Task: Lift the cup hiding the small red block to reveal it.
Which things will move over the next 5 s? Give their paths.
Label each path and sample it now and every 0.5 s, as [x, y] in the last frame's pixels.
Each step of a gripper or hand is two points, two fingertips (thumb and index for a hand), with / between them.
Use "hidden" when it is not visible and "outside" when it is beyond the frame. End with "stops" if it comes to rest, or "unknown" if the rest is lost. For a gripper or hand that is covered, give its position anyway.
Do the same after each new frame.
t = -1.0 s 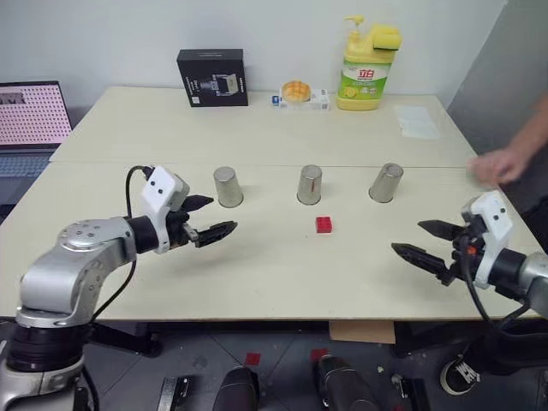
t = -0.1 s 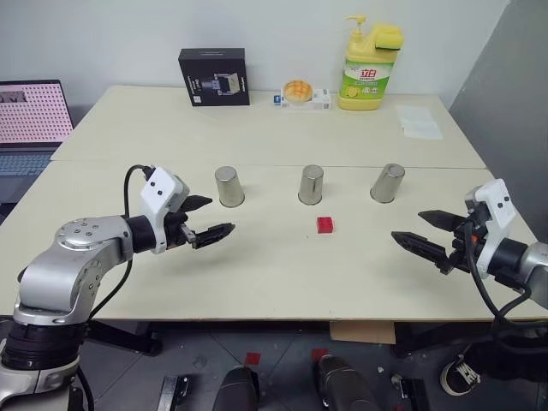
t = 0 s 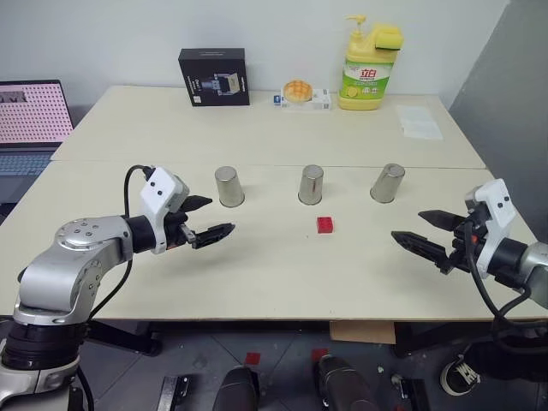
small red block: [325, 224] [325, 224] [325, 224] hidden hidden hidden hidden hidden hidden [396, 203] [396, 203]
steel cup: [311, 185] [311, 185] [311, 185] [324, 216] [342, 180] [400, 195] [399, 196] [398, 196] [400, 190] [404, 180] [414, 168]
steel cup: [387, 183] [387, 183] [387, 183] [387, 183] [364, 189] [323, 189] stops
left gripper: [212, 199]/[235, 225] [211, 200]/[234, 225] [211, 199]/[234, 223] [211, 200]/[234, 225] [213, 199]/[235, 225] [220, 200]/[241, 226] [249, 208]/[268, 237] [306, 203]/[326, 235] [322, 197]/[344, 229] [322, 193]/[345, 225] [325, 190]/[348, 223]
right gripper: [418, 213]/[391, 233] [418, 212]/[391, 232] [418, 216]/[391, 235] [419, 215]/[392, 234] [419, 215]/[392, 234] [416, 217]/[388, 235] [409, 230]/[381, 246] [406, 205]/[378, 216] [408, 190]/[382, 197] [412, 177]/[388, 182] [422, 163]/[397, 168]
hand on the left: outside outside [356, 146]/[333, 144] [346, 211]/[314, 216] [353, 186]/[328, 183] [420, 194]/[397, 191] [465, 191]/[449, 190] outside outside outside outside
hand on the right: outside outside outside [426, 178]/[400, 194] [376, 184]/[352, 193] [335, 186]/[310, 193] outside outside outside outside outside

